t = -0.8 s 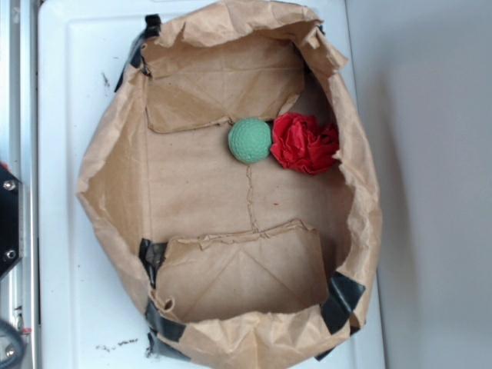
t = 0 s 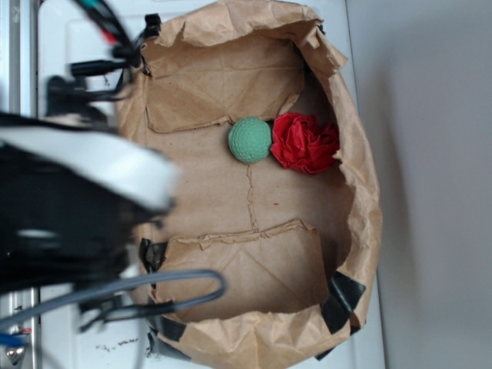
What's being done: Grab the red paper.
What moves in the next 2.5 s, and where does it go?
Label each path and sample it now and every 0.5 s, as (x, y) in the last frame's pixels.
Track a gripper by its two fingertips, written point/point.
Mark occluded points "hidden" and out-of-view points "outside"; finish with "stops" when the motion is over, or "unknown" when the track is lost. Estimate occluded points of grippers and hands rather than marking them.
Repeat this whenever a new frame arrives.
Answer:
robot's right gripper: (99, 139)/(109, 240) (248, 124)/(238, 211) (263, 117)/(253, 200) (282, 110)/(276, 179) (312, 105)/(308, 173) (313, 115)/(308, 168)

